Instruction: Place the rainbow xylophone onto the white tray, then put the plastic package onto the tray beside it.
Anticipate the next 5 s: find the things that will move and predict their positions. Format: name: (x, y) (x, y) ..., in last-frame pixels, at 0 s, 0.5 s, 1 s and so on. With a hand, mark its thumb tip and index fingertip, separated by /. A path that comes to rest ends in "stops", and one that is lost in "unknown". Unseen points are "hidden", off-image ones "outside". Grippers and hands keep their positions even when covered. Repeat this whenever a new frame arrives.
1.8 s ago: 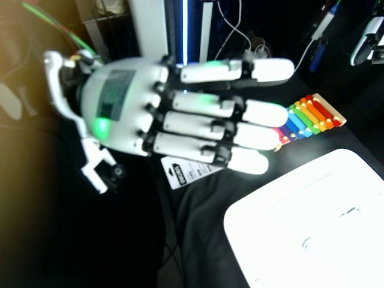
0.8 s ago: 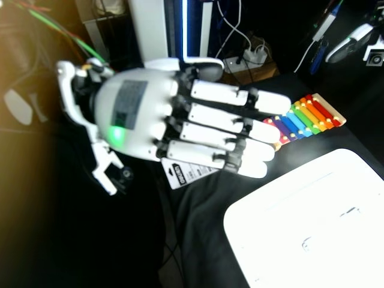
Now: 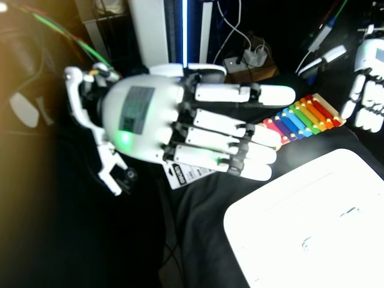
right robot hand: (299, 76)/(344, 117) (295, 79)/(335, 124) (290, 80)/(324, 129) (283, 76)/(313, 127) (281, 76)/(308, 129) (282, 82)/(311, 136) (282, 85)/(311, 139) (282, 87)/(310, 140) (283, 91)/(313, 145) (288, 96)/(315, 145) (292, 100)/(315, 145)

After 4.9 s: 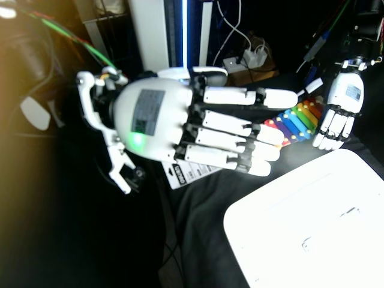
rainbow xylophone: (301, 122) (301, 121) (301, 120) (304, 118) (309, 115) (318, 119) (334, 131) (351, 153) (362, 170) (370, 184) (370, 193)
left robot hand: (227, 76)/(297, 100) (226, 75)/(296, 100) (226, 74)/(295, 101) (226, 74)/(295, 102) (227, 74)/(297, 102) (227, 77)/(296, 103) (228, 83)/(295, 102) (230, 83)/(297, 102) (230, 77)/(299, 99) (230, 71)/(301, 94) (231, 68)/(302, 91)
right robot hand: (292, 100)/(316, 146) (291, 100)/(314, 143) (291, 101)/(312, 141) (295, 98)/(317, 138) (303, 94)/(328, 134) (308, 98)/(339, 139) (317, 109)/(359, 152) (329, 126)/(378, 174) (337, 140)/(383, 189) (343, 152)/(383, 203) (344, 161)/(383, 212)

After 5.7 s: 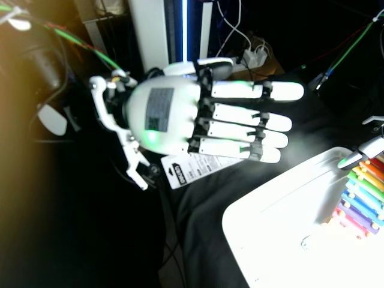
rainbow xylophone: (364, 199) (360, 201) (368, 206) stops
left robot hand: (232, 67)/(303, 92) (233, 67)/(303, 94) (232, 67)/(302, 93) (222, 75)/(291, 105) (212, 83)/(279, 117) (202, 91)/(268, 129) (192, 103)/(244, 166) (196, 107)/(245, 165) (198, 112)/(246, 165) (199, 116)/(247, 166) (196, 118)/(244, 166)
right robot hand: (339, 167)/(383, 219) (334, 169)/(383, 220) (340, 178)/(383, 226) (339, 154)/(383, 199) (339, 131)/(383, 171) (338, 107)/(383, 144) (337, 110)/(383, 146) (334, 109)/(383, 145) (331, 108)/(383, 144) stops

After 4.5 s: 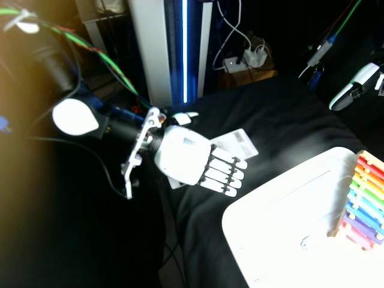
plastic blister package: (209, 157) (209, 157) (209, 157) (209, 157) (209, 157) (207, 157) (206, 157) (206, 159) (207, 172) (207, 180) (214, 183)
left robot hand: (199, 116)/(247, 166) (196, 118)/(244, 166) (194, 125)/(243, 169) (193, 131)/(243, 171) (195, 136)/(243, 171) (198, 141)/(240, 170) (201, 147)/(237, 168) (205, 152)/(237, 168) (212, 159)/(244, 171) (217, 164)/(247, 173) (226, 163)/(257, 172)

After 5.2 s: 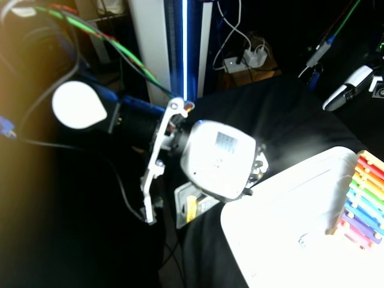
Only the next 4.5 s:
plastic blister package: (218, 185) (232, 185) (258, 189) (284, 191) (287, 198) (283, 204) (279, 209) (278, 213) (280, 216) (282, 219)
left robot hand: (232, 161)/(263, 172) (249, 159)/(284, 167) (278, 163)/(312, 170) (308, 166)/(343, 172) (311, 175)/(344, 180) (303, 179)/(338, 184) (294, 184)/(332, 188) (284, 176)/(334, 190) (273, 161)/(340, 191) (262, 146)/(346, 192)

